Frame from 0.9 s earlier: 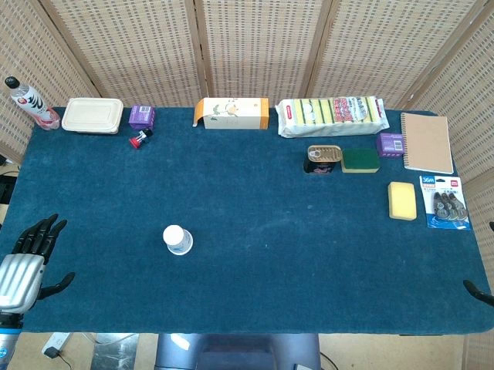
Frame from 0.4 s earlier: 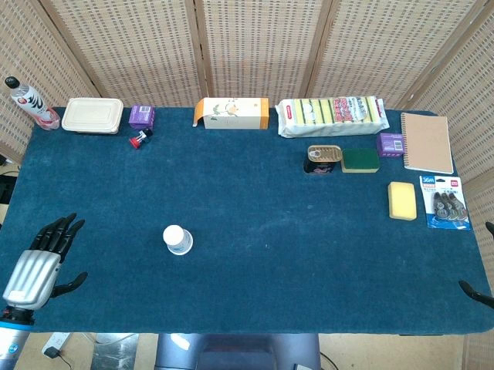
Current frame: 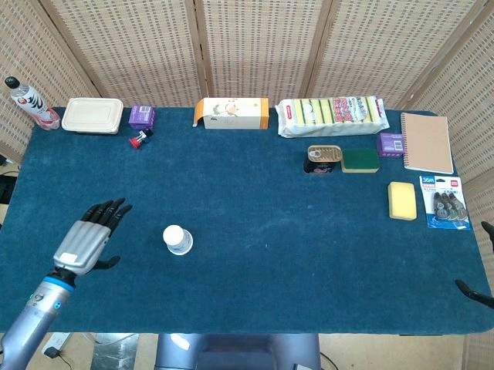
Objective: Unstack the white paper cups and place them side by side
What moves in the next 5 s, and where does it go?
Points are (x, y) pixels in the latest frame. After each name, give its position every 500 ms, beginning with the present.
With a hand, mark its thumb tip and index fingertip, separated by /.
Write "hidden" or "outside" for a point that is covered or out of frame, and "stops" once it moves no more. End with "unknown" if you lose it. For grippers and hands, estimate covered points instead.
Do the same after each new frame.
white paper cup: (178, 239) (178, 239) (178, 239) (178, 239) (178, 239) (172, 234) (151, 221) (134, 232) (146, 236) (150, 236) (152, 237)
left robot hand: (119, 257)/(131, 206) (157, 254)/(174, 210) (165, 252)/(179, 216) (170, 248)/(182, 220) (171, 246)/(180, 222) (163, 242)/(173, 218) (139, 232)/(148, 204) (123, 240)/(130, 216) (137, 244)/(144, 219) (135, 245)/(141, 207) (113, 252)/(111, 204)

